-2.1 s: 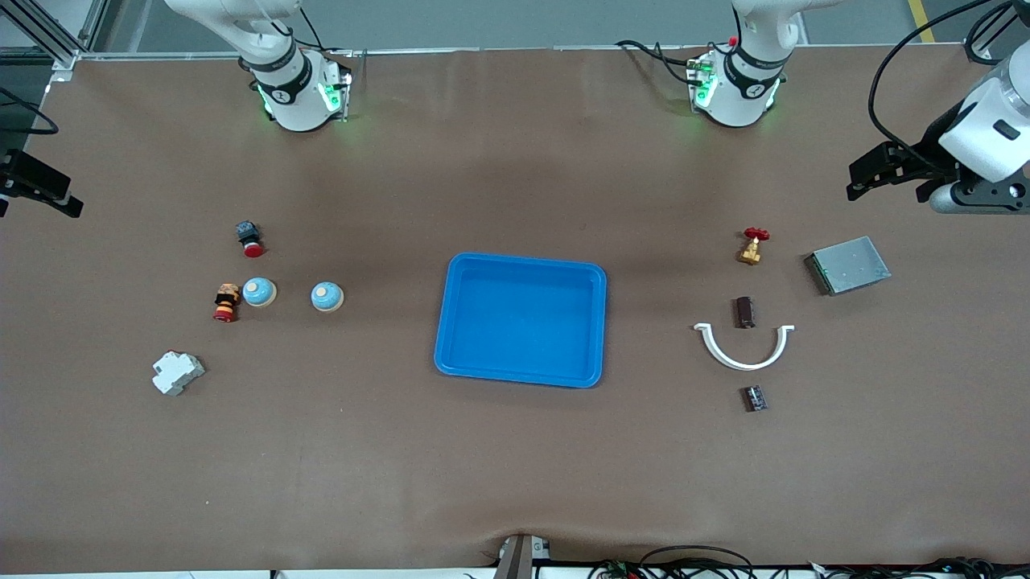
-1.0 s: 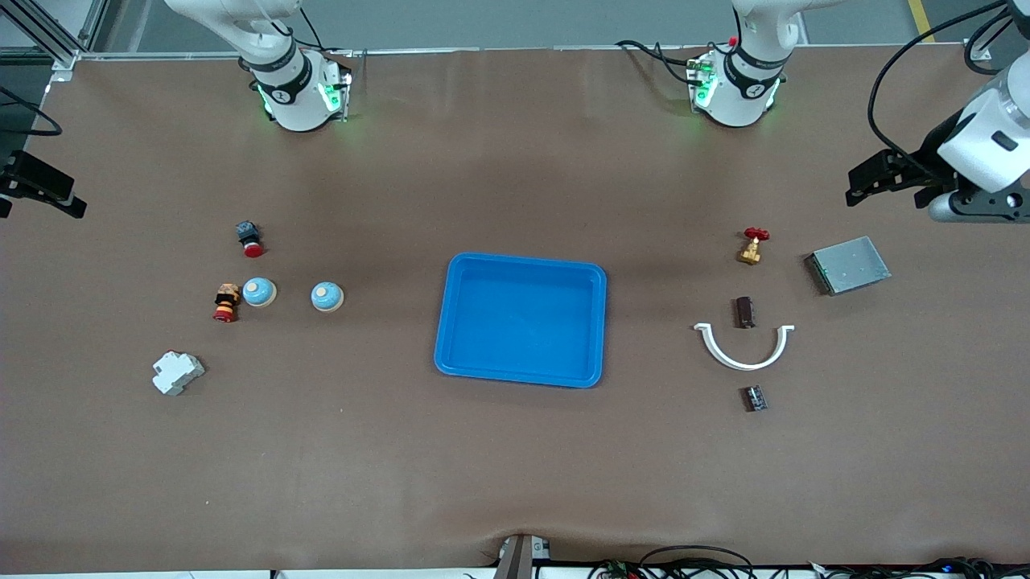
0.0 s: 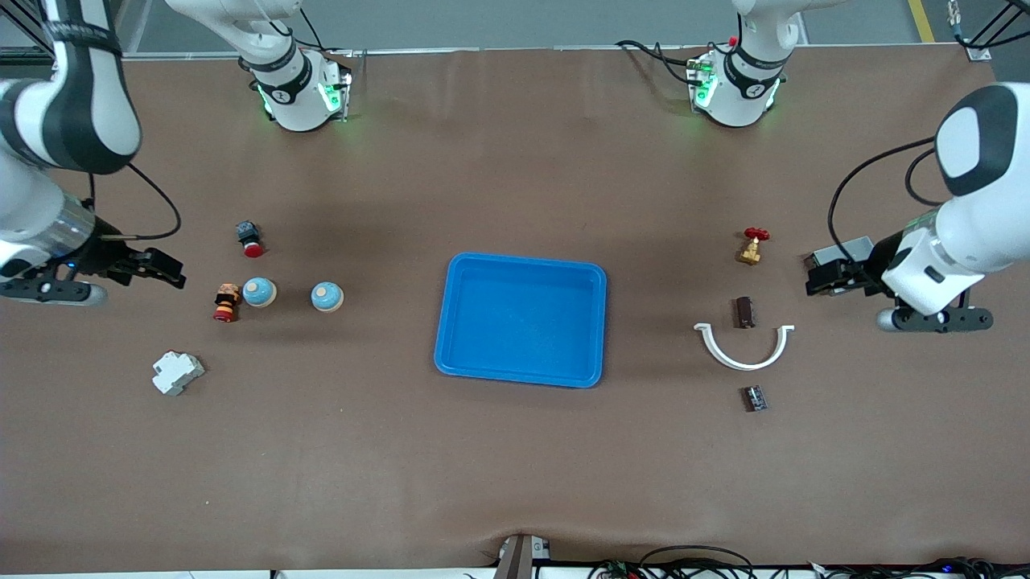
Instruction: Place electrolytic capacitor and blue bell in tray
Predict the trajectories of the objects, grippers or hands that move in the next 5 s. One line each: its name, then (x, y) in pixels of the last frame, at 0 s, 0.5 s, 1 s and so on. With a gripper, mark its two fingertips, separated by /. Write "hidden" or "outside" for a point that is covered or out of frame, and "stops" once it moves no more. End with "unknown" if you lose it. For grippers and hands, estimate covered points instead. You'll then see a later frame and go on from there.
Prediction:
blue bell: (259, 291) (259, 291) (259, 291) (259, 291) (259, 291) (259, 291) (259, 291) (261, 292) (266, 291) (275, 279) (299, 261)
dark electrolytic capacitor: (753, 397) (753, 397) (753, 397) (753, 397) (753, 397) (753, 397) (749, 398) (747, 400) (747, 399) (701, 376) (610, 333)
robot's left gripper: (810, 289)/(863, 290) (790, 333)/(838, 326) (743, 366)/(788, 356) (742, 386)/(787, 382) (730, 394)/(773, 390) (729, 397)/(771, 392) (730, 399)/(766, 392) (739, 398)/(754, 396) (746, 408)/(761, 405) (713, 378)/(729, 371) (612, 331)/(626, 322)
robot's right gripper: (129, 280)/(179, 283) (172, 295)/(216, 299) (199, 306)/(239, 310) (224, 307)/(263, 312) (233, 300)/(271, 306) (237, 295)/(275, 301) (239, 292)/(276, 297) (244, 293)/(275, 297) (248, 294)/(273, 298) (251, 278)/(278, 281) (285, 259)/(312, 267)

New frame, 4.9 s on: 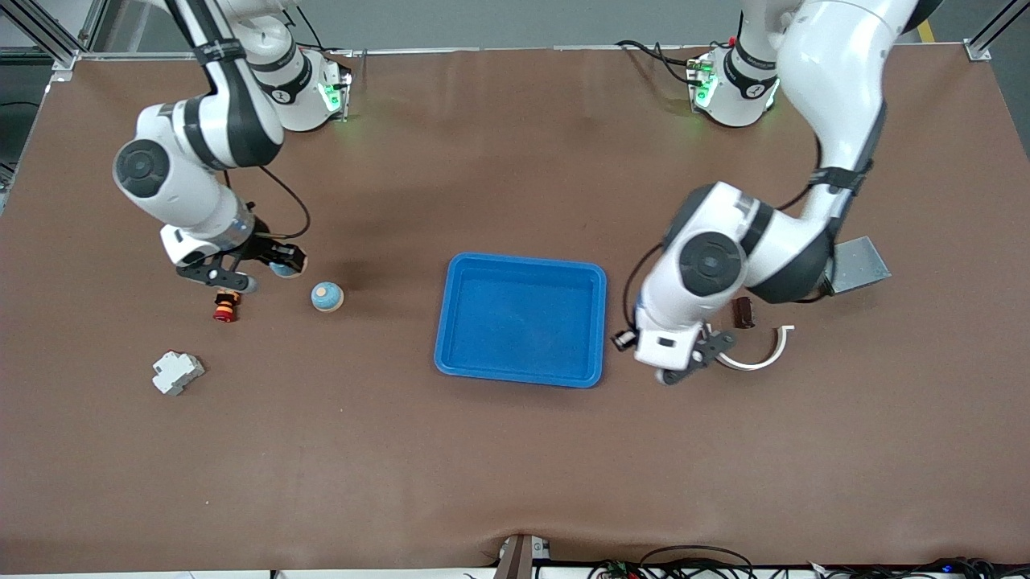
blue bell: (285, 262) (355, 256) (418, 266) (456, 281) (482, 288) (487, 288) stops
dark electrolytic capacitor: (624, 339) (552, 309) (547, 307) hidden hidden hidden hidden (581, 291) stops
robot's left gripper: (630, 340)/(645, 331) (566, 308)/(580, 299) (560, 303)/(573, 294) (562, 301)/(573, 291) (563, 299)/(574, 290) (560, 301)/(577, 287) (555, 308)/(589, 283) (615, 309)/(660, 291) (717, 311)/(770, 304) (753, 313)/(803, 311) (738, 311)/(785, 310)
robot's right gripper: (271, 261)/(299, 267) (339, 252)/(366, 263) (407, 260)/(431, 275) (448, 280)/(469, 297) (472, 279)/(491, 296) (479, 276)/(498, 293) (478, 284)/(497, 301) (473, 289)/(493, 308) (465, 281)/(495, 308) (360, 286)/(402, 309) (266, 290)/(312, 304)

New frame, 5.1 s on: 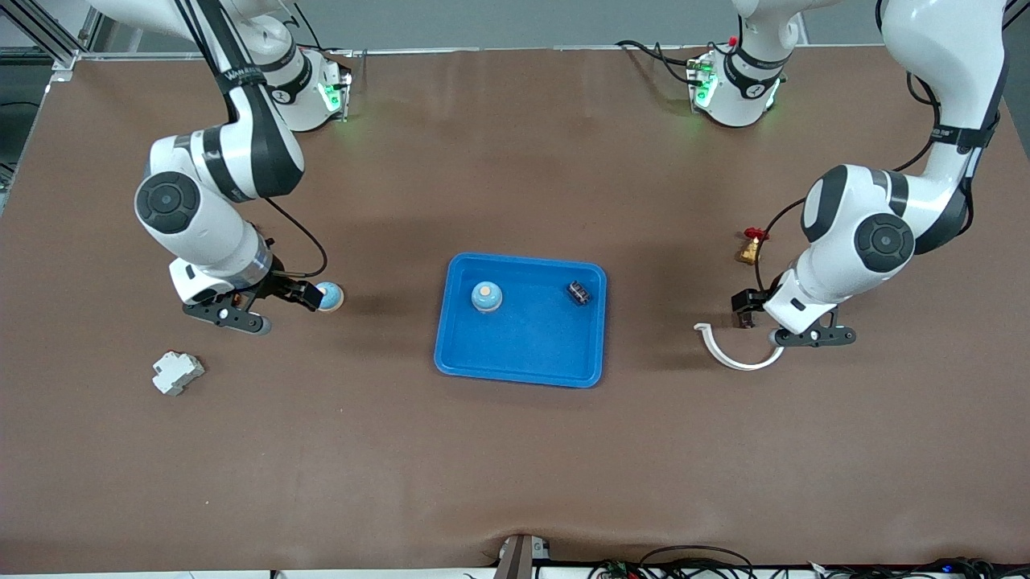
blue bell: (327, 296) (327, 296) (327, 296) (327, 296) (327, 296) (327, 296) (328, 297) (337, 296) (377, 301) (412, 307) (443, 314)
dark electrolytic capacitor: (744, 312) (744, 312) (744, 312) (744, 312) (744, 312) (745, 314) (761, 322) (740, 328) (649, 324) (604, 328) (582, 337)
robot's left gripper: (740, 311)/(785, 310) (733, 319)/(774, 317) (727, 321)/(767, 319) (723, 313)/(762, 311) (727, 313)/(755, 312) (736, 314)/(749, 313) (755, 323)/(769, 322) (741, 332)/(756, 327) (643, 320)/(656, 310) (574, 328)/(585, 319) (568, 339)/(578, 330)
robot's right gripper: (266, 294)/(312, 306) (269, 303)/(312, 311) (280, 302)/(321, 309) (290, 301)/(330, 308) (294, 295)/(333, 301) (304, 294)/(342, 299) (306, 294)/(344, 299) (319, 295)/(346, 299) (367, 296)/(394, 305) (415, 315)/(441, 329) (439, 315)/(465, 329)

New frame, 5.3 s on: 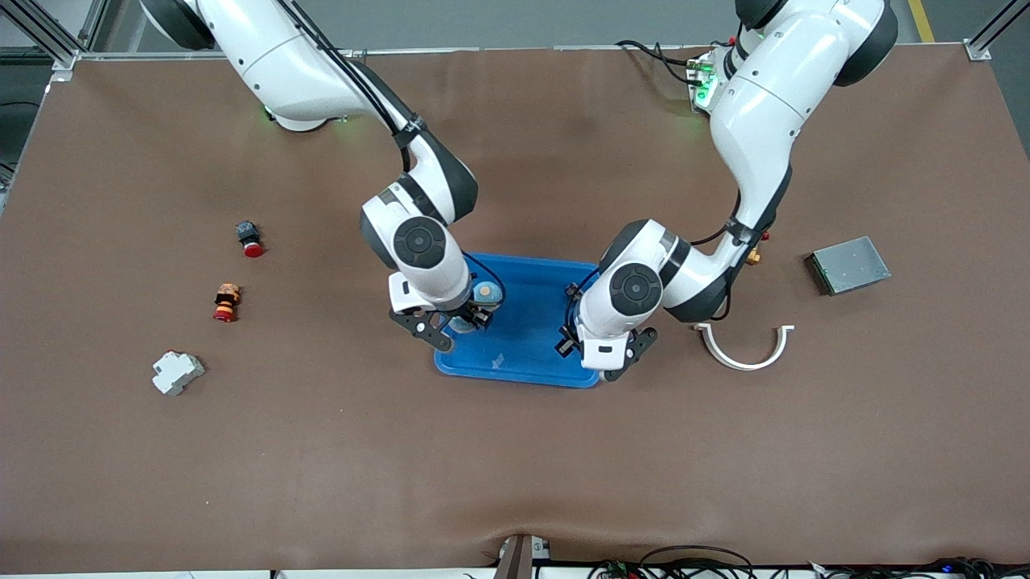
blue bell: (463, 318) (468, 323) (473, 328) stops
robot's left gripper: (567, 341)/(577, 332) (567, 344)/(576, 334) (566, 348)/(579, 334) (560, 361)/(590, 332) (625, 345)/(666, 318) (718, 331)/(767, 313) (822, 312)/(873, 308) (882, 297)/(936, 292) (907, 301)/(966, 297) (890, 299)/(951, 293) (854, 296)/(913, 293)
robot's right gripper: (452, 309)/(477, 324) (461, 317)/(485, 333) (464, 324)/(487, 340) (468, 326)/(491, 342) (469, 327)/(492, 343) (463, 324)/(495, 347) (433, 312)/(470, 339) (340, 301)/(385, 328) (247, 300)/(297, 322) (159, 290)/(215, 307) (76, 249)/(138, 264)

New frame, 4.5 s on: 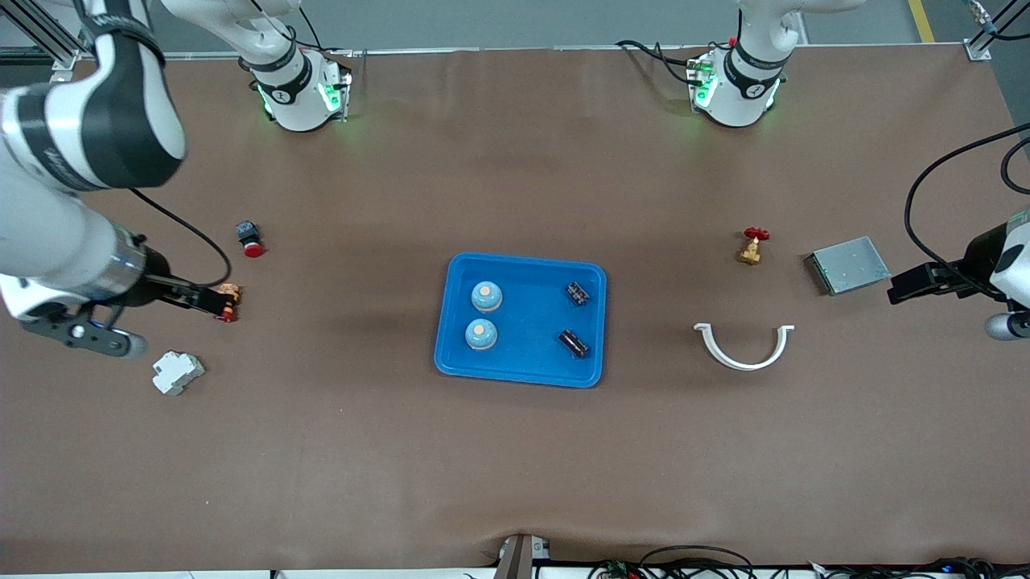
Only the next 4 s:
robot's left gripper: (891, 299)/(952, 293) (854, 297)/(912, 294) (849, 294)/(908, 288) (827, 281)/(888, 280) (833, 274)/(893, 273) (828, 263)/(887, 260) (828, 266)/(887, 263) (835, 271)/(894, 268) (835, 273)/(894, 270)
robot's right gripper: (162, 291)/(218, 308) (79, 251)/(141, 265) (46, 230)/(114, 236) (39, 224)/(107, 229) (40, 225)/(107, 230) (58, 227)/(122, 229) stops

